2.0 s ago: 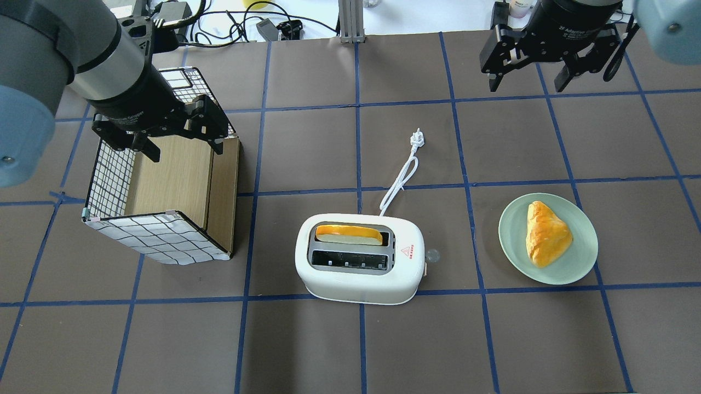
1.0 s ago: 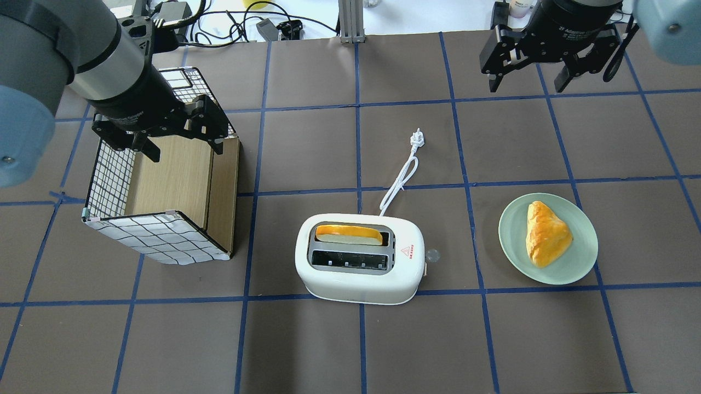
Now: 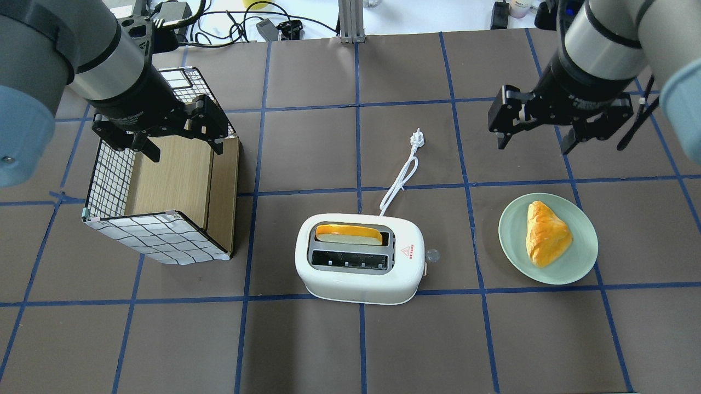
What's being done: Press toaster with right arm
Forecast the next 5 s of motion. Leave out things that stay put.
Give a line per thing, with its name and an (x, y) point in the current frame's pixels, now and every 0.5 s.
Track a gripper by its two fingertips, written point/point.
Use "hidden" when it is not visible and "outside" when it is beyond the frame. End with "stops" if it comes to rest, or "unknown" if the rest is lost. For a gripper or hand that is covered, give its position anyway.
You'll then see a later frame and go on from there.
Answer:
robot's right gripper: (501, 144)/(561, 150) (506, 208)/(525, 211) (480, 239)/(480, 239) (455, 238)/(455, 238) (438, 238)/(438, 238) (437, 249)/(438, 249) (436, 255)/(436, 255) (436, 257)/(436, 257) (435, 260)/(435, 260) (436, 264)/(436, 264) (435, 268)/(435, 268)

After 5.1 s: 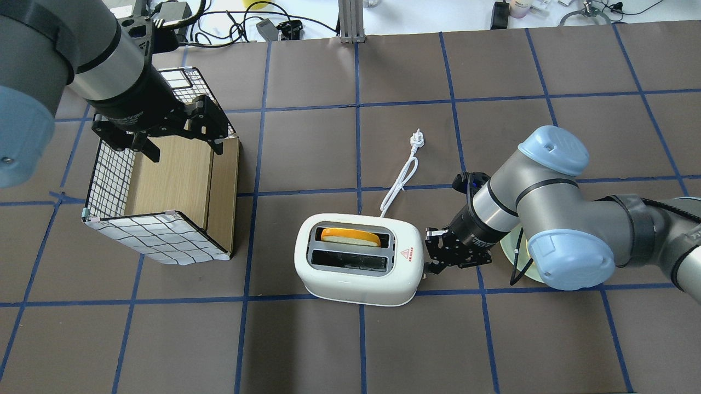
robot's right gripper: (434, 269)/(434, 269) (438, 270)/(438, 270) (458, 269)/(458, 269) (490, 252)/(490, 252) (497, 199)/(503, 200) (485, 148)/(534, 150) (486, 130)/(542, 128) (491, 123)/(547, 118) (495, 114)/(553, 108) (501, 119)/(562, 113) (505, 98)/(568, 92)

